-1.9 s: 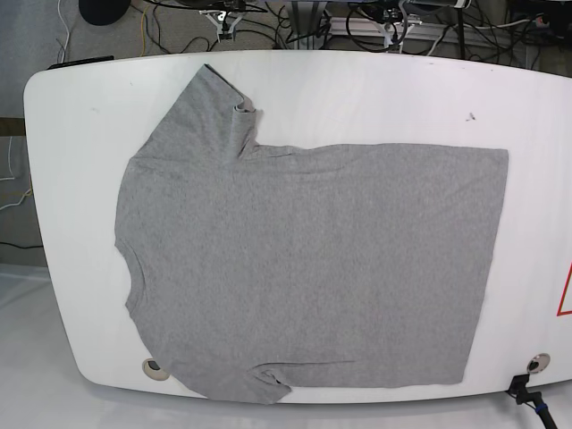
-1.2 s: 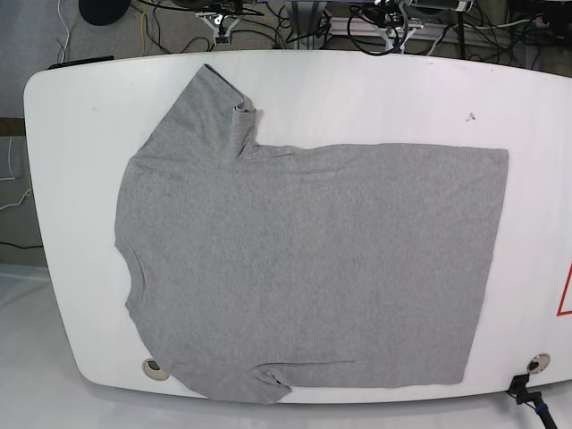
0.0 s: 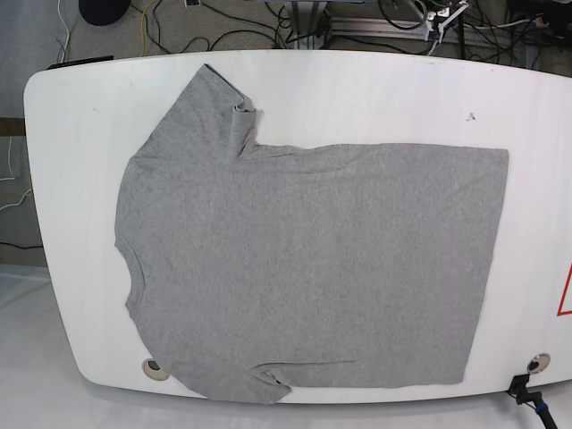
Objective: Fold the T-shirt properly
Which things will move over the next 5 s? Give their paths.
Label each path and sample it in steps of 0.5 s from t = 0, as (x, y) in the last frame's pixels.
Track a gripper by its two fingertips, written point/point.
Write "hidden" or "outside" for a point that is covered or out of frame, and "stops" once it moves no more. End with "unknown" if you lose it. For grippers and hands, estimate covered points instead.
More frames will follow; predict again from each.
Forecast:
robot's left gripper: (422, 13)/(422, 13) (435, 15)/(434, 15) (447, 42)/(447, 42) (463, 71)/(463, 71) (481, 101)/(481, 101) (486, 124)/(485, 124) (487, 130)/(473, 126) (492, 128)/(465, 123) (518, 129)/(496, 129) (528, 142)/(507, 144) (526, 140)/(505, 141)
robot's right gripper: outside outside outside (186, 15)/(186, 15) (180, 30)/(180, 30) (165, 68)/(165, 68) (171, 109)/(157, 109) (176, 109)/(164, 109) (177, 93)/(166, 91) (191, 87)/(181, 86) (176, 98)/(165, 96)

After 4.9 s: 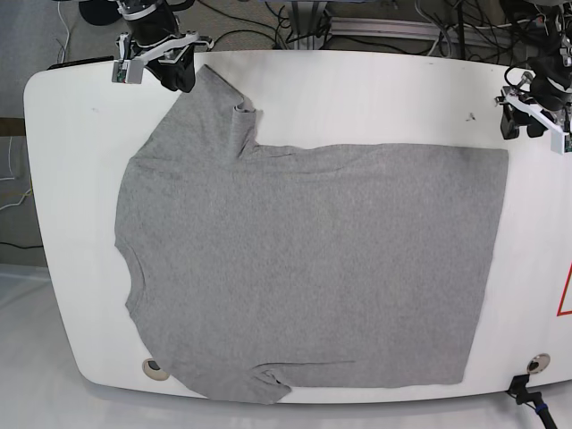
robot's left gripper: (527, 140)/(506, 142) (524, 137)/(503, 139) (524, 138)/(503, 140) (525, 138)/(504, 140) (524, 140)/(503, 142) (524, 140)/(503, 142) (526, 141)/(505, 143) (524, 138)/(504, 140) (519, 140)/(501, 147) (488, 164)/(472, 167) (469, 167)/(469, 167)
robot's right gripper: (184, 93)/(173, 92) (170, 110)/(160, 107) (188, 102)/(179, 100) (161, 101)/(153, 98) (163, 97)/(155, 94) (165, 105)/(157, 101) (184, 111)/(176, 107) (188, 110)/(187, 109) (186, 110)/(186, 110) (186, 110)/(186, 109) (181, 104)/(181, 104)

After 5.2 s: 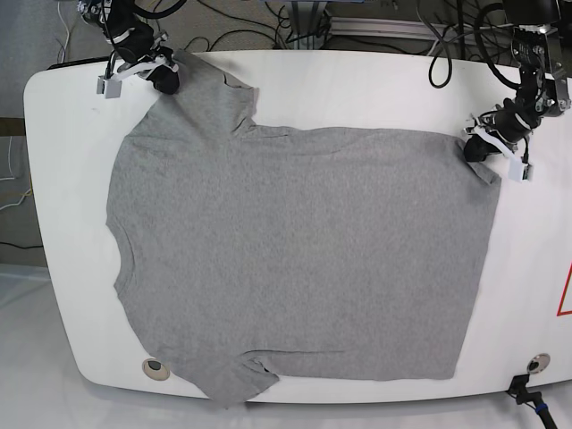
gray T-shirt: (288, 241) (283, 229) (279, 217) (266, 238) stops
robot's left gripper: (469, 161)/(469, 161) (468, 140)/(467, 140) (482, 150)/(481, 150) (492, 177)/(492, 177) (500, 185)/(500, 185) (493, 171)/(480, 171) (496, 177)/(483, 177) (500, 177)/(469, 175) (505, 161)/(477, 162) (472, 143)/(446, 146) (472, 163)/(444, 162)
robot's right gripper: (169, 95)/(168, 95) (164, 74)/(163, 74) (143, 82)/(142, 82) (112, 128)/(111, 128) (107, 135)/(106, 135) (111, 132)/(110, 132) stops

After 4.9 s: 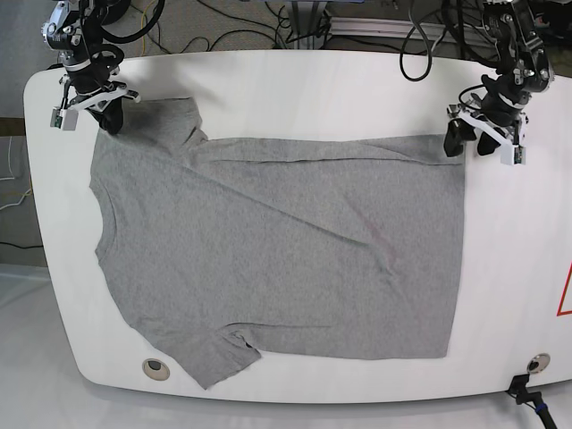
gray T-shirt: (266, 237) (266, 237) (266, 237) (266, 237) (268, 235) (268, 234) (274, 218) (273, 222) (268, 242) (271, 251) (273, 255)
robot's left gripper: (477, 159)/(449, 160) (461, 156)/(433, 155) (468, 153)/(440, 153) (449, 156)/(422, 155) (448, 159)/(447, 159) (448, 158)/(447, 158) (460, 138)/(459, 138) (463, 138)/(462, 138) (462, 197)/(461, 197) (460, 222)/(459, 222) (462, 240)/(461, 240)
robot's right gripper: (111, 134)/(110, 134) (111, 133)/(110, 133) (111, 133)/(110, 132) (112, 132)/(111, 132) (113, 128)/(112, 127) (113, 128)/(112, 128) (112, 111)/(112, 111) (115, 107)/(114, 107) (99, 165)/(99, 165) (125, 210)/(124, 210) (133, 232)/(132, 232)

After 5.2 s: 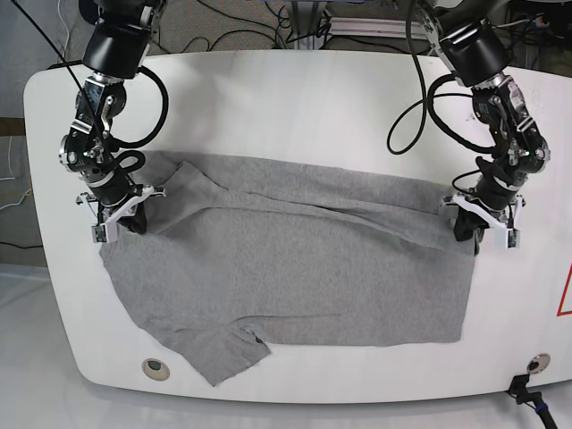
robot's left gripper: (460, 242)/(459, 242) (457, 248)/(456, 248) (465, 250)/(459, 250) (491, 249)/(471, 249) (508, 214)/(485, 210) (515, 210)/(492, 207) (515, 210)/(492, 207) (514, 189)/(493, 188) (492, 187)/(472, 187) (477, 204)/(454, 205) (465, 206)/(449, 207)
robot's right gripper: (136, 234)/(135, 234) (124, 243)/(123, 243) (133, 244)/(131, 243) (134, 245)/(99, 248) (107, 193)/(72, 195) (119, 177)/(85, 177) (114, 173)/(85, 169) (102, 172)/(99, 171) stops

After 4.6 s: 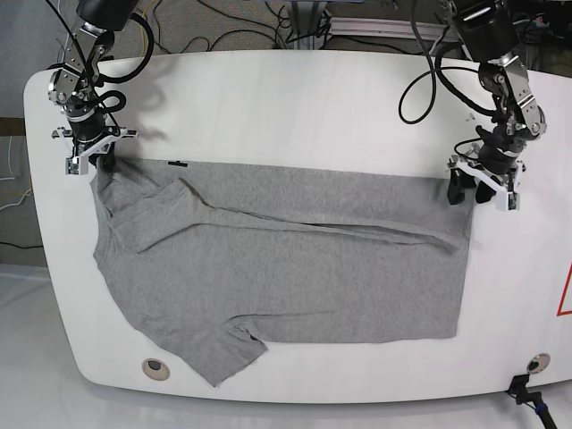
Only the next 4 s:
gray T-shirt: (269, 258) (270, 257) (272, 252) (286, 212) (298, 171) stops
robot's left gripper: (476, 205)/(453, 206) (460, 204)/(455, 205) (457, 195)/(456, 195) (482, 133)/(481, 133) (488, 94)/(487, 94) (498, 102)/(483, 99) (514, 117)/(497, 113) (506, 158)/(487, 153) (476, 174)/(457, 171)
robot's right gripper: (102, 172)/(100, 171) (102, 172)/(100, 171) (102, 168)/(100, 168) (117, 119)/(115, 119) (120, 86)/(117, 87) (120, 87)/(113, 87) (118, 103)/(97, 106) (137, 132)/(114, 137) (194, 156)/(171, 162)

